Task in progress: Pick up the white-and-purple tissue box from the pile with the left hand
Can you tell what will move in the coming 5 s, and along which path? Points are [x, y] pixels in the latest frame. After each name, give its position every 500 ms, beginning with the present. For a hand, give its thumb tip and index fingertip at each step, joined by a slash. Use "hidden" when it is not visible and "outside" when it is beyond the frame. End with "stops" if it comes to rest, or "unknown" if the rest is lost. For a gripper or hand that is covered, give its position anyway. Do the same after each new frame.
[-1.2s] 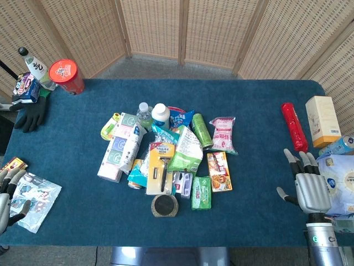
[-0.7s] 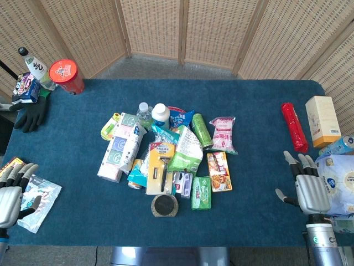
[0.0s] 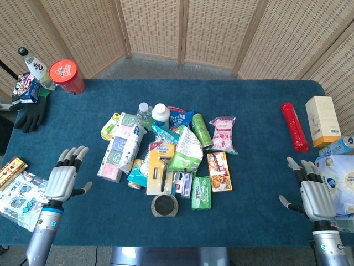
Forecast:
white-and-purple tissue box: [119, 147] [119, 147] [119, 147] [119, 147] [119, 147] [119, 147] [116, 146] [115, 146] [115, 146] [109, 142] [106, 140]
small yellow-green packet: [112, 127] [112, 127] [112, 127] [112, 127] [112, 127] [112, 127] [111, 125] [111, 125] [111, 125] [111, 122] [111, 120]
left robot hand: [91, 183]/[88, 147] [113, 182]/[119, 148] [119, 186]/[130, 154] [109, 186]/[117, 153] [111, 183]/[118, 152] [116, 178]/[122, 148] [103, 174]/[106, 144] [82, 173]/[79, 139] [110, 180]/[113, 147] [74, 167]/[70, 135] [64, 168]/[57, 135]
right robot hand: [280, 196]/[288, 157] [282, 198]/[292, 159] [284, 199]/[294, 160] [281, 199]/[291, 160] [282, 200]/[292, 161] [284, 203]/[295, 163] [281, 204]/[292, 165] [278, 205]/[289, 166] [283, 206]/[297, 167] [282, 208]/[296, 169] [279, 208]/[293, 170]

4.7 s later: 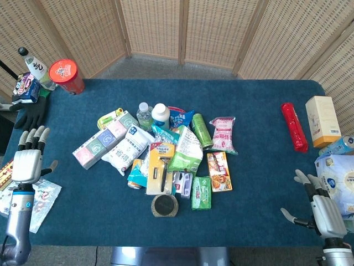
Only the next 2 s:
white-and-purple tissue box: [106, 140] [106, 140] [106, 140] [106, 138] [101, 126]
left robot hand: [56, 161]/[49, 129] [70, 172]/[62, 139] [88, 168]/[81, 136] [92, 167]/[91, 137] [86, 159]/[84, 127]

